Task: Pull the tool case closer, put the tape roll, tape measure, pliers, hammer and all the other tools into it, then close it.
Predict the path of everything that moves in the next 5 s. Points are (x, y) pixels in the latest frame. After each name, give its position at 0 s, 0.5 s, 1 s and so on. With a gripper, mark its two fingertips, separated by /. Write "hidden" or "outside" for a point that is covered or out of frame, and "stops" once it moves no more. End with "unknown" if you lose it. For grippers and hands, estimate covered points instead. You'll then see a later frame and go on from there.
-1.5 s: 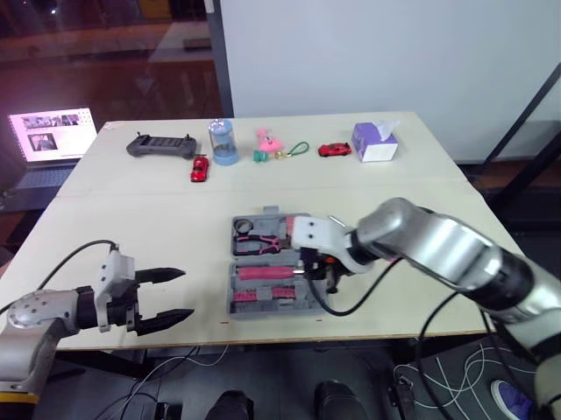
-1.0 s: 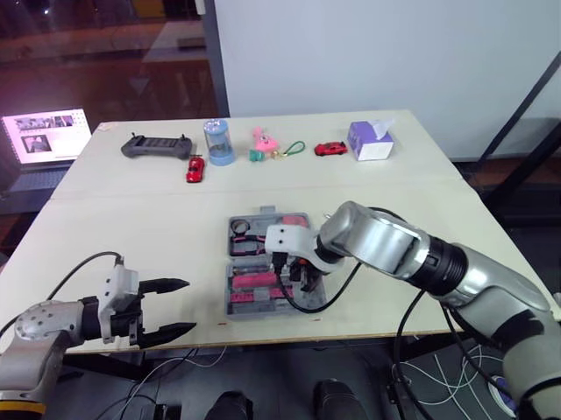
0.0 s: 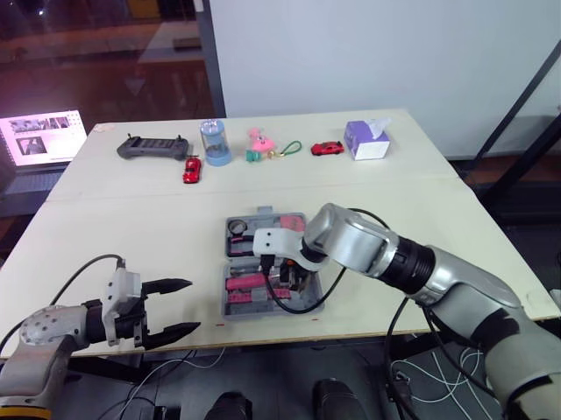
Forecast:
pink-handled screwdriver: hidden hidden hidden hidden (361, 239) (362, 241) (364, 250) (365, 245) stops
left gripper: (193, 283)/(201, 323) (194, 283)/(202, 324) (194, 284)/(203, 324) (196, 282)/(205, 321) (197, 278)/(207, 317) (197, 278)/(206, 317) (194, 278)/(203, 317) (162, 278)/(177, 312) (104, 294)/(125, 324) (128, 299)/(147, 332) (195, 291)/(211, 330)
right gripper: (289, 276)/(290, 283) (286, 276)/(287, 283) (283, 276)/(284, 283) (277, 278)/(277, 284) (272, 281)/(271, 285) (275, 282)/(274, 286) (274, 287)/(273, 291) (353, 261)/(345, 271) (419, 263)/(398, 282) (415, 258)/(390, 277) (388, 246)/(364, 258)

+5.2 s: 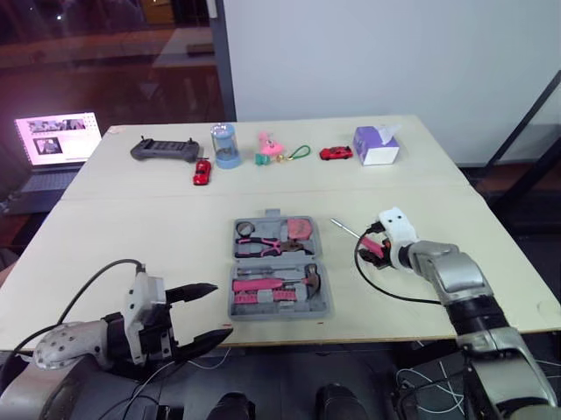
pink-handled screwdriver: (366, 242) (366, 250) (366, 257) (363, 292) (359, 288) (361, 286) (361, 284) (359, 283) (357, 282) (359, 269) (361, 255)
left gripper: (218, 287)/(233, 329) (215, 289)/(231, 330) (212, 291)/(228, 331) (216, 282)/(231, 323) (214, 285)/(228, 325) (214, 282)/(228, 323) (221, 289)/(231, 332) (220, 288)/(230, 332) (217, 293)/(229, 336) (221, 285)/(232, 328) (225, 276)/(235, 320)
right gripper: (382, 242)/(358, 252) (374, 248)/(358, 255) (366, 254)/(359, 258) (367, 287)/(359, 290) (362, 284)/(353, 287) (374, 249)/(353, 269) (357, 230)/(386, 269) (363, 261)/(342, 276) (360, 276)/(352, 279) (358, 260)/(352, 264) (355, 243)/(351, 249)

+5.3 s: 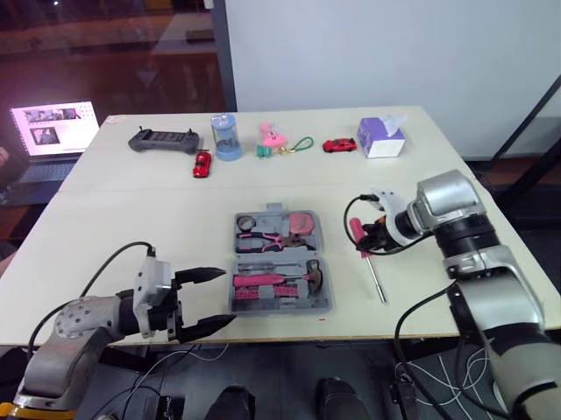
pink-handled screwdriver: (366, 257) (364, 265) (364, 267) (364, 267) (364, 267) (367, 266) (317, 276) (275, 288) (273, 301) (272, 305) (271, 305)
left gripper: (226, 271)/(237, 315) (225, 271)/(237, 314) (218, 268)/(230, 310) (215, 262)/(226, 303) (213, 261)/(224, 302) (213, 261)/(224, 302) (191, 278)/(201, 320) (175, 292)/(184, 335) (183, 292)/(191, 336) (185, 289)/(194, 333) (186, 288)/(195, 332)
right gripper: (362, 241)/(357, 248) (350, 246)/(341, 253) (365, 262)/(345, 267) (371, 269)/(347, 272) (367, 270)/(359, 273) (371, 269)/(363, 271) (321, 275)/(317, 280) (280, 283)/(280, 290) (278, 297)/(278, 304) (276, 301)/(276, 308) (275, 301)/(275, 308)

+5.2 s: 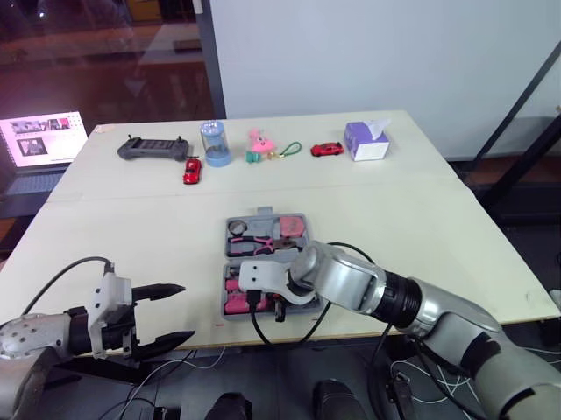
pink-handled hammer: (271, 282) (272, 282) (273, 282) (273, 282) (272, 282) (271, 282) (270, 283) (271, 290) (270, 298) stops
pink-handled screwdriver: (271, 305) (272, 306) (272, 306) (272, 306) (272, 307) (271, 307) (270, 307) (271, 316) (269, 326) stops
grey tool case: (270, 267) (271, 267) (272, 267) (272, 267) (271, 267) (270, 268) (269, 268) (271, 275) (270, 284) stops
left gripper: (186, 288)/(195, 332) (186, 288)/(195, 331) (186, 287)/(195, 331) (190, 283)/(198, 321) (199, 273)/(203, 297) (208, 264)/(208, 272) (222, 263)/(220, 265) (230, 268)/(228, 271) (231, 275)/(229, 278) stops
right gripper: (275, 301)/(275, 308) (275, 301)/(274, 308) (274, 302)/(273, 307) (281, 296)/(280, 301) (300, 281)/(298, 286) (319, 267)/(317, 270) (314, 255)/(313, 258) (310, 260)/(309, 263) (311, 268)/(310, 271) stops

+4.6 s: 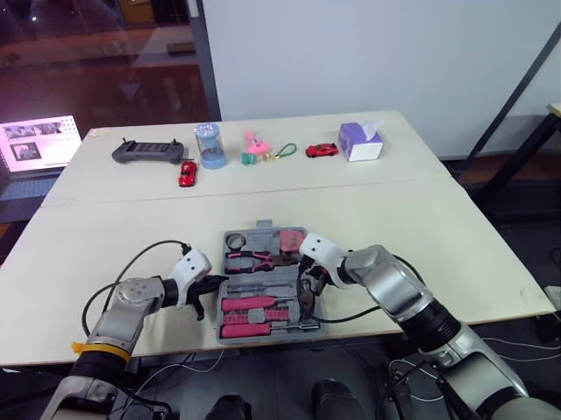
grey tool case: (269, 285) (267, 286) (273, 285) (273, 285) (272, 286) (268, 288) (266, 287) (266, 283) (266, 282) (266, 285) (273, 299)
left gripper: (229, 277)/(227, 280) (228, 278)/(226, 281) (195, 291)/(194, 294) (237, 304)/(236, 308) (251, 310)/(250, 313) (248, 311)/(247, 314) (246, 312)/(245, 315) (246, 312)/(245, 315) (237, 304)/(236, 307) (215, 300)/(214, 304) (198, 304)/(197, 307)
right gripper: (310, 270)/(309, 273) (309, 270)/(309, 273) (327, 262)/(325, 265) (314, 258)/(313, 263) (303, 251)/(306, 257) (287, 241)/(297, 249) (279, 236)/(288, 244) (278, 236)/(284, 241) (280, 233)/(285, 238) (286, 236)/(292, 240) (323, 257)/(318, 278)

